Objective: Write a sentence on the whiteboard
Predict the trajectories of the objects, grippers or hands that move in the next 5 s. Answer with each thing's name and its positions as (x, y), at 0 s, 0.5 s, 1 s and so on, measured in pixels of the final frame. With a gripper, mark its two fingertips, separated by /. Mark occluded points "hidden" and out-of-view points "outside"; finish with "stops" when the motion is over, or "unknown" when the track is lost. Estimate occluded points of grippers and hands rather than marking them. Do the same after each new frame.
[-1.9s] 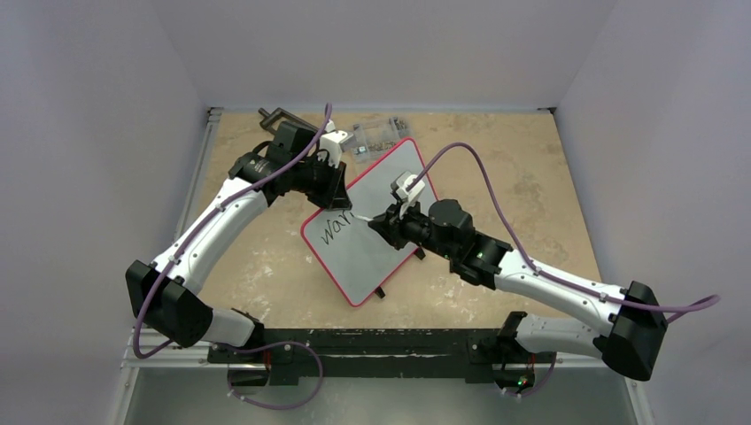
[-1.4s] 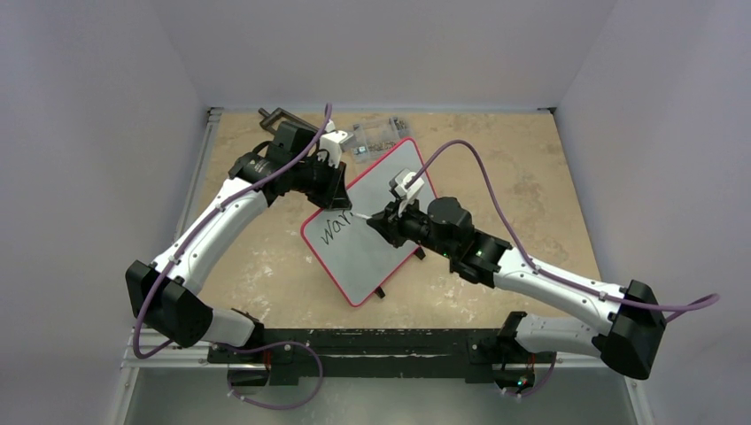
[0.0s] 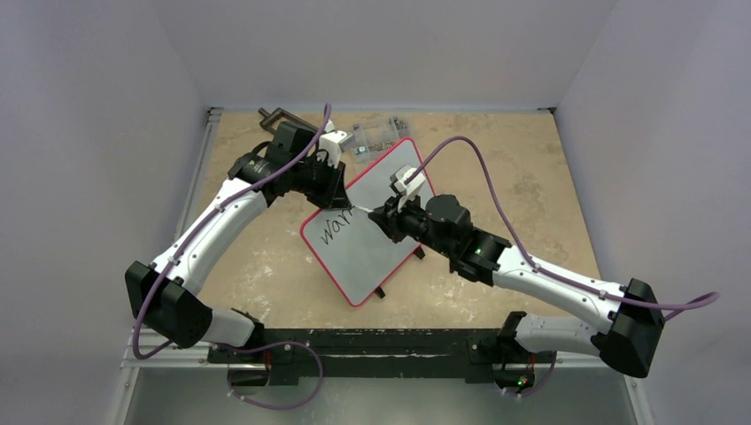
white marker pen: (374, 214) (377, 215) (379, 217) (377, 209) (381, 211) (387, 210) (394, 209) (402, 203) (403, 201) (396, 203) (396, 201)
robot's right gripper: (371, 211)/(374, 209) (373, 212)/(375, 210) (376, 216)/(378, 214) (374, 206)/(376, 204) (377, 203)/(379, 202) (380, 213)/(382, 212) (388, 211)/(391, 209) (404, 195)/(407, 194) (400, 202)/(402, 200) (389, 204)/(392, 202) (386, 203)/(388, 201)

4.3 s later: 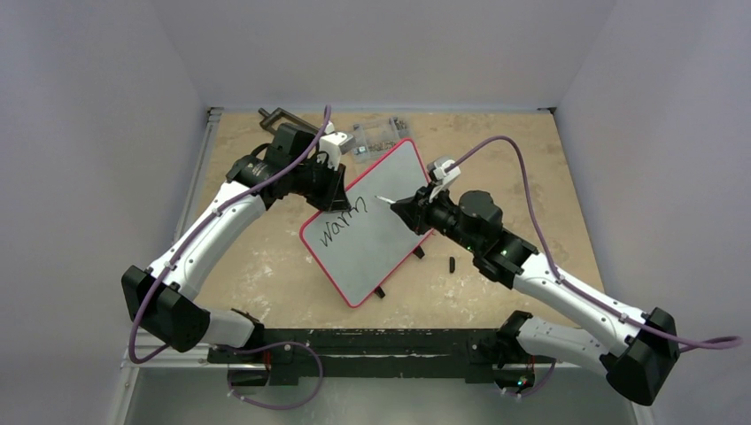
white marker pen: (397, 204) (396, 202) (396, 199) (396, 196) (391, 193) (391, 196) (395, 204) (396, 205) (397, 197) (396, 191) (393, 189)
robot's right gripper: (393, 203)/(396, 202) (386, 204)/(388, 202) (390, 198)/(392, 197) (393, 193)/(395, 192) (385, 190)/(388, 189) (386, 192)/(388, 191) (392, 205)/(394, 203) (393, 205)/(396, 204) (395, 196)/(398, 195) (393, 191)/(395, 189) (389, 187)/(392, 186)

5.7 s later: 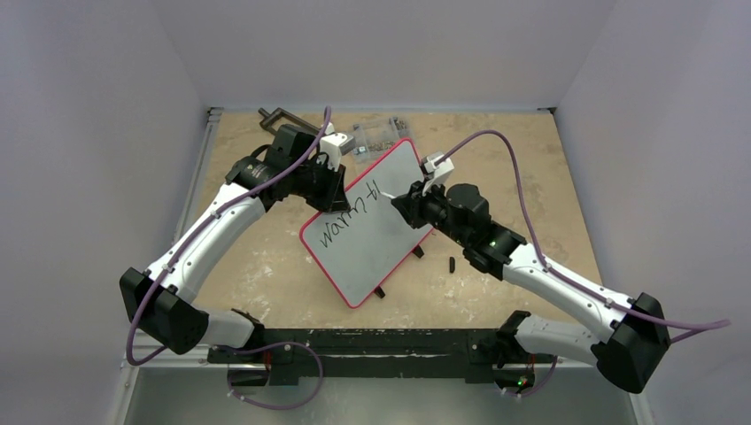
white marker pen: (398, 200) (399, 201) (398, 197) (398, 194) (400, 198) (404, 205) (408, 203) (409, 195) (410, 188) (409, 183) (407, 178)
robot's right gripper: (394, 199)/(397, 198) (395, 200)/(397, 199) (394, 195)/(396, 194) (395, 193)/(398, 192) (397, 198)/(399, 197) (400, 204)/(402, 203) (406, 203)/(408, 202) (405, 194)/(408, 193) (409, 187)/(411, 186) (401, 184)/(403, 183) (402, 176)/(404, 175)

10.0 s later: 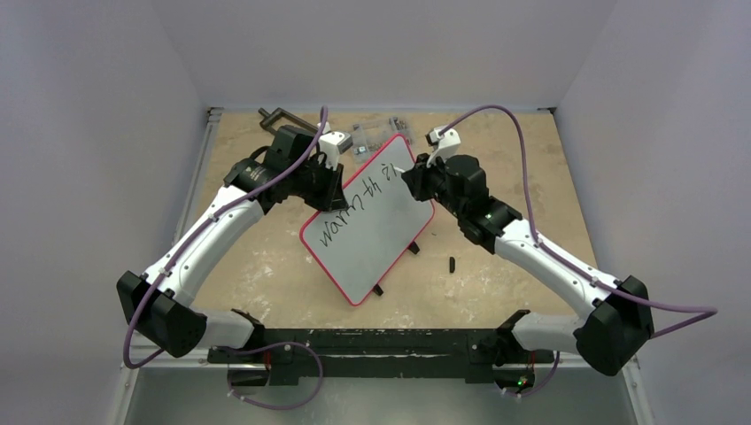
white marker pen: (408, 174) (409, 169) (410, 170) (414, 179) (421, 194) (430, 218) (424, 235) (399, 246) (382, 252) (372, 259) (363, 266)
robot's right gripper: (404, 174)/(407, 173) (405, 166)/(407, 165) (406, 169)/(409, 168) (410, 178)/(412, 177) (422, 181)/(424, 180) (427, 214)/(429, 213) (423, 239)/(425, 238) (394, 244)/(396, 242) (379, 250)/(381, 248) (367, 256)/(368, 253) (357, 265)/(359, 263)

